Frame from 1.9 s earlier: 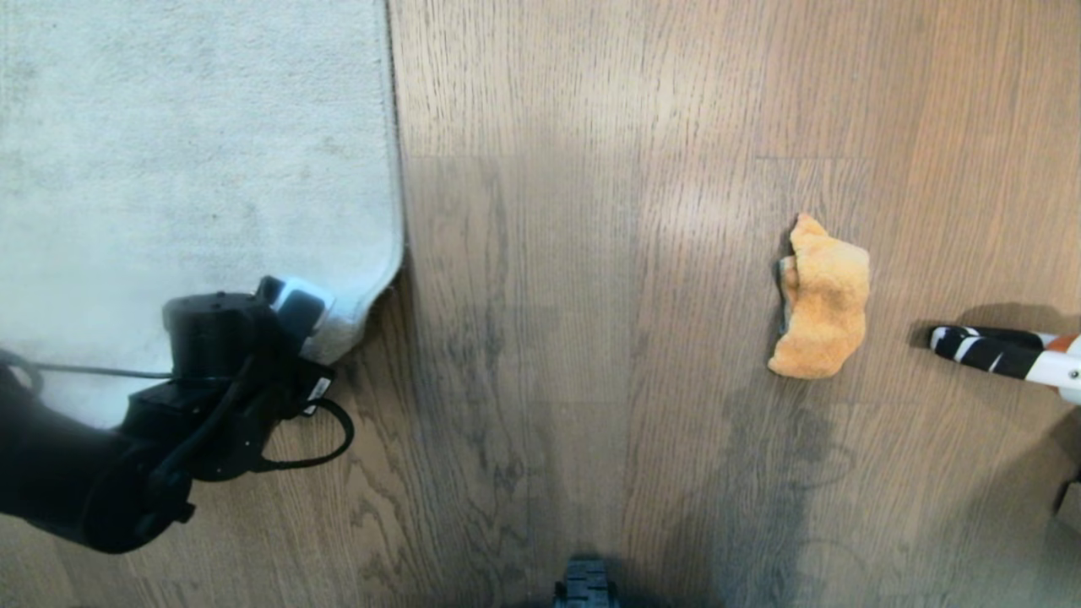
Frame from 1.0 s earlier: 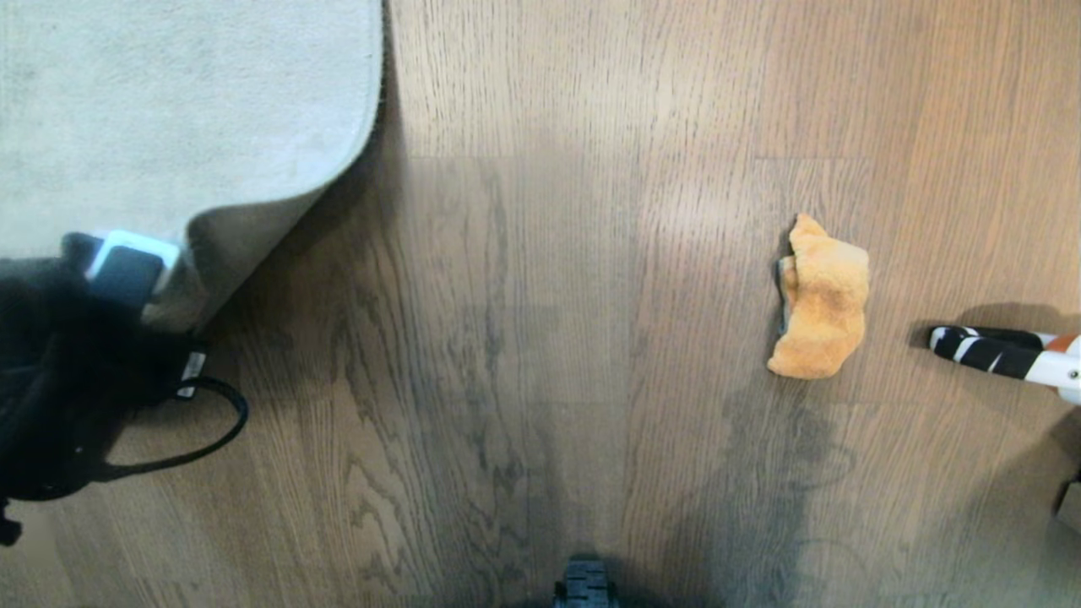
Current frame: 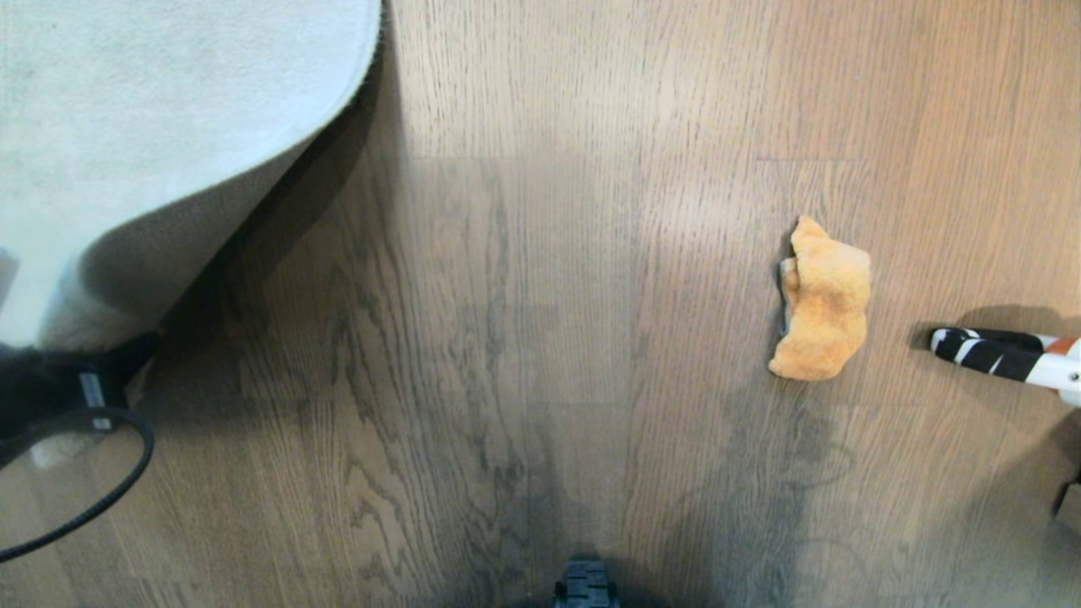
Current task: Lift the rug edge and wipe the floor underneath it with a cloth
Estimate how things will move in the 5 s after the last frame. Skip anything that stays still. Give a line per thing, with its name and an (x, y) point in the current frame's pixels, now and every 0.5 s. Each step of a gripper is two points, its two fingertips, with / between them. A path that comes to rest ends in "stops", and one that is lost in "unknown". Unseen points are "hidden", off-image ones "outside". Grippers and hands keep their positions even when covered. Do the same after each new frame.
light grey rug: (144, 172) (145, 172) (142, 176) (137, 179) (129, 180) (118, 182) (111, 177) (106, 166) stops
robot's left gripper: (102, 336)/(161, 337) (119, 330)/(172, 333) (124, 372)/(176, 375) (113, 381)/(164, 386) (90, 370)/(136, 380) (9, 328)/(55, 343) outside/(4, 295) outside outside outside outside

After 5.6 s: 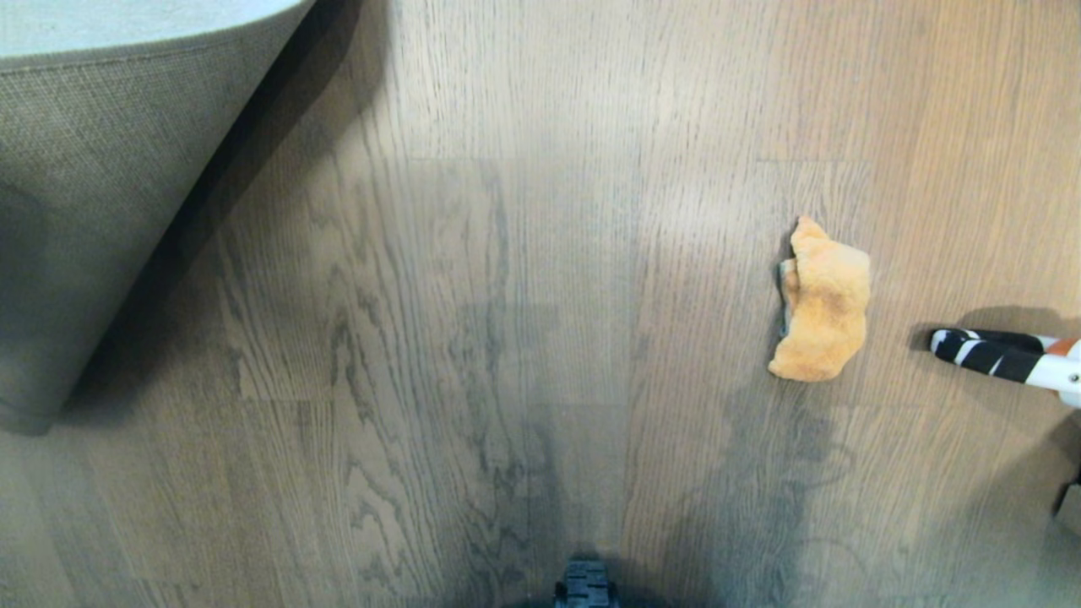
light grey rug: (103, 164) (102, 164) (105, 167) (115, 185) (122, 196) (121, 198) (119, 200) (117, 202) stops
orange cloth: (821, 302) (821, 303) (824, 306) (899, 306) (950, 305) stops
robot's right gripper: outside outside outside outside outside outside outside outside (1004, 535)/(1006, 533) (887, 431)/(934, 412) (869, 374)/(937, 359)

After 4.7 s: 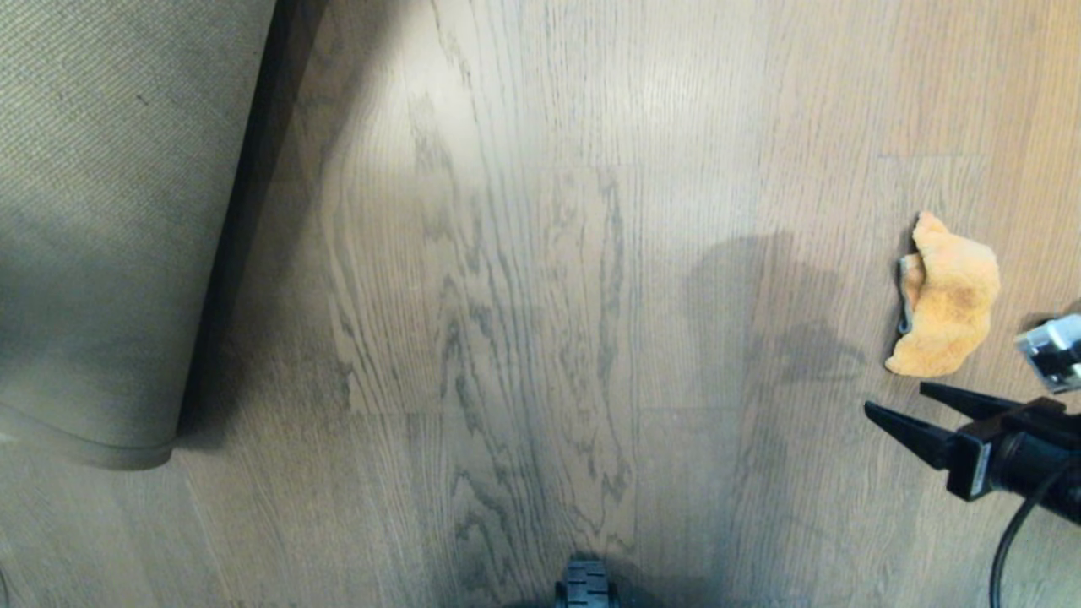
orange cloth: (944, 299) (944, 299) (945, 299) (953, 297) (957, 298) (956, 299) (957, 298) (959, 297) (951, 293) (942, 291) (939, 277)
robot's right gripper: (868, 401)/(925, 384) (889, 362)/(966, 346) (889, 324)/(970, 308) (909, 306)/(996, 292) (921, 314)/(1012, 301) (915, 317)/(1004, 304) (909, 312)/(996, 300) (907, 313)/(995, 300) (926, 298)/(977, 290) (949, 297)/(951, 297) (972, 286)/(975, 286)

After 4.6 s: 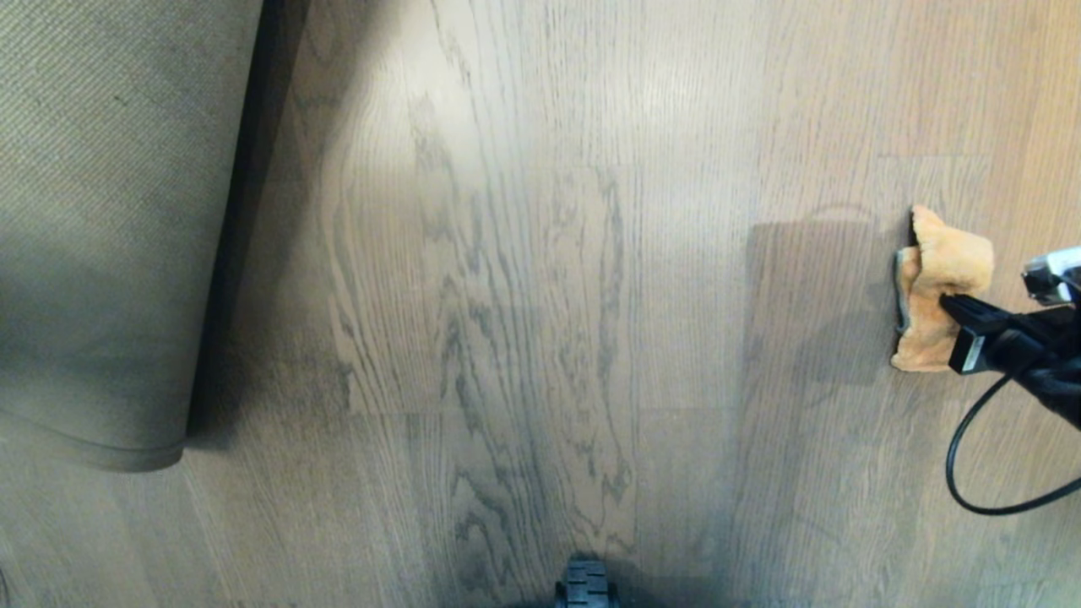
orange cloth: (941, 291) (936, 277) (883, 299) (850, 331) (815, 339) (747, 341) (648, 342) (524, 343) (452, 353) (437, 351) (440, 343)
robot's right gripper: (951, 297)/(954, 297) (973, 287)/(976, 286) (935, 321)/(938, 320) (901, 358)/(903, 357) (877, 359)/(880, 358) (805, 358)/(807, 357) (686, 361)/(687, 359) (529, 369)/(532, 366) (428, 403)/(430, 401) (408, 393)/(411, 391) (414, 380)/(416, 379)

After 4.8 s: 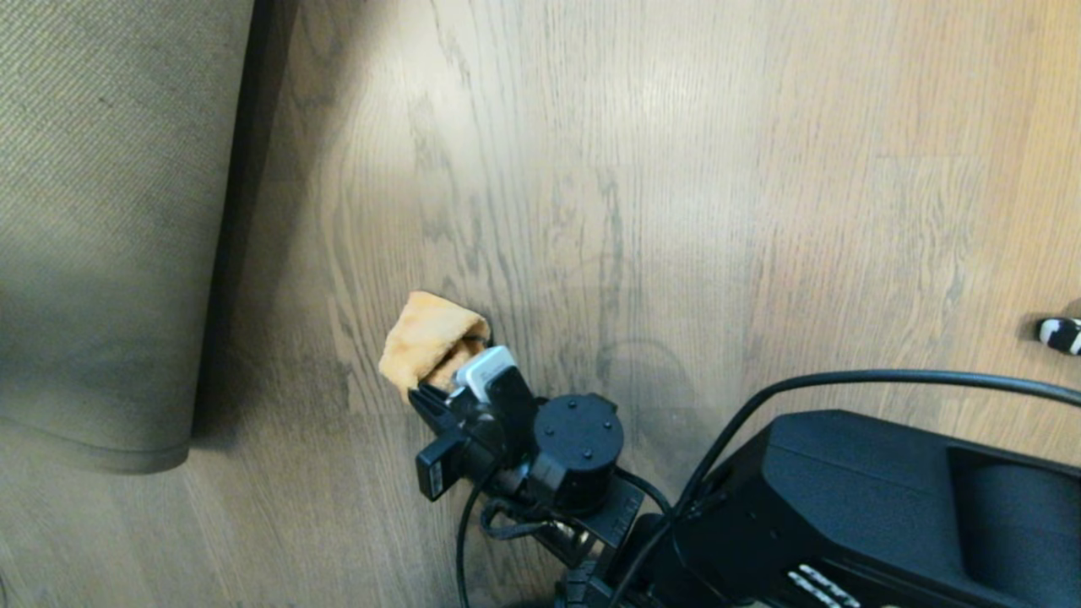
orange cloth: (436, 346) (445, 338) (455, 329) (469, 316) (498, 277) (518, 234) (509, 236) (476, 275) (446, 295) (446, 298) (461, 299)
robot's right gripper: (413, 385)/(415, 383) (421, 374)/(423, 373) (452, 333)/(455, 332) (492, 287)/(494, 286) (546, 248)/(548, 248) (595, 221)/(597, 221) (574, 238)/(576, 237) (491, 297)/(493, 296) (435, 343)/(438, 341) (430, 355)/(433, 354) (492, 304)/(494, 303)

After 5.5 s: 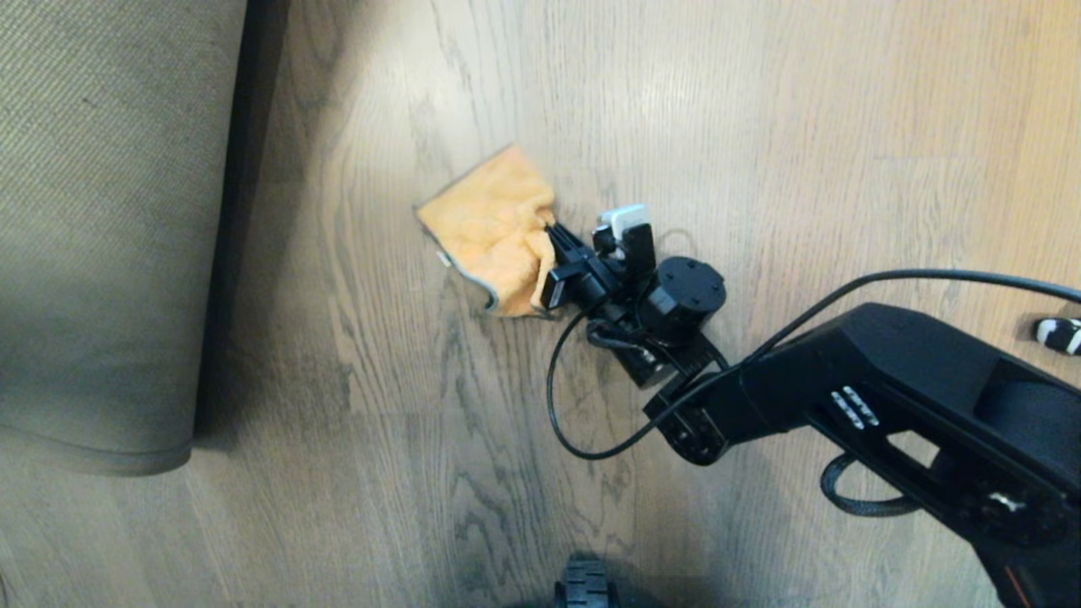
orange cloth: (495, 230) (537, 185) (542, 189) (465, 270) (459, 265) (505, 240) (569, 208) (626, 183) (702, 160) (793, 150) (884, 140)
robot's right gripper: (576, 238)/(577, 237) (641, 200)/(643, 200) (597, 227)/(599, 227) (438, 306)/(440, 305) (432, 295)/(434, 294) (539, 226)/(541, 225) (618, 184)/(620, 184) (680, 165)/(682, 165) (763, 139)/(765, 139) (852, 129)/(854, 129) (958, 127)/(961, 127)

